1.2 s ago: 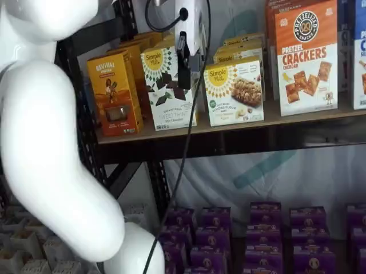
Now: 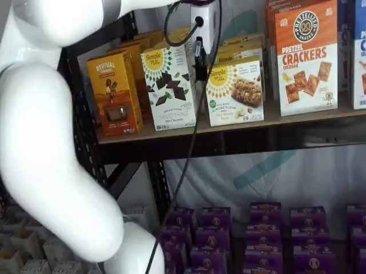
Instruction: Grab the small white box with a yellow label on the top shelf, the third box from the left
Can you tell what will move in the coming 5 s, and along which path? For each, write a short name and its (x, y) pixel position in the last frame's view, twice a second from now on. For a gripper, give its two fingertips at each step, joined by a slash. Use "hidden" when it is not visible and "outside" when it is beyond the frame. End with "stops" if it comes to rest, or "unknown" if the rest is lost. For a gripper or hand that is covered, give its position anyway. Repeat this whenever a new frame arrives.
white and yellow snack bar box: (234, 91) (234, 91) (234, 91) (234, 91) (234, 91) (234, 91) (233, 91) (233, 91) (234, 91) (229, 94) (224, 97)
gripper: (203, 79)/(209, 54) (212, 84)/(217, 64) (215, 86)/(221, 71) (217, 90)/(222, 75) (218, 91)/(222, 78) (219, 90)/(222, 79) (219, 89)/(222, 79) (219, 88)/(221, 81) (220, 88)/(222, 81) (218, 88)/(220, 82) (206, 93)/(209, 88)

